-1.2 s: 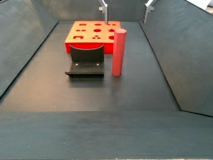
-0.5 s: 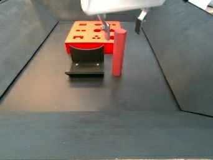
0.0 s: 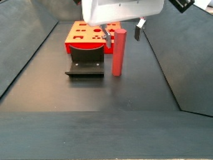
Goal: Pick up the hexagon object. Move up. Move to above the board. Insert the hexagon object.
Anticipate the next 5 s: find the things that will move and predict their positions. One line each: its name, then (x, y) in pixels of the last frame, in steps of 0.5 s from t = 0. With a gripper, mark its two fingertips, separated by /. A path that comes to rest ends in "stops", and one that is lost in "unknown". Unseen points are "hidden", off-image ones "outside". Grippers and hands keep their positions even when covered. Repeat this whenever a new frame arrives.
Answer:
red hexagonal peg: (118, 52) (121, 51) (122, 52) (121, 44) (123, 32) (125, 18) (126, 7) (123, 2) (121, 0) hidden (119, 2)
gripper: (111, 47)/(135, 41) (117, 46)/(128, 43) (118, 47)/(129, 44) (114, 44)/(126, 42) (117, 24)/(129, 22) outside outside outside outside outside outside

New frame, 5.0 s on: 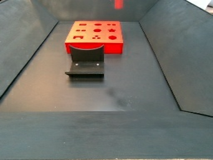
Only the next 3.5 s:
red hexagonal peg: (119, 2) (110, 7) (110, 12) (111, 16) (113, 18) (114, 18) (113, 20) (112, 21)
gripper: outside outside outside (106, 6)/(116, 6) (108, 8)/(118, 8) (108, 9)/(119, 9) (108, 10)/(118, 10) (108, 20)/(117, 20)

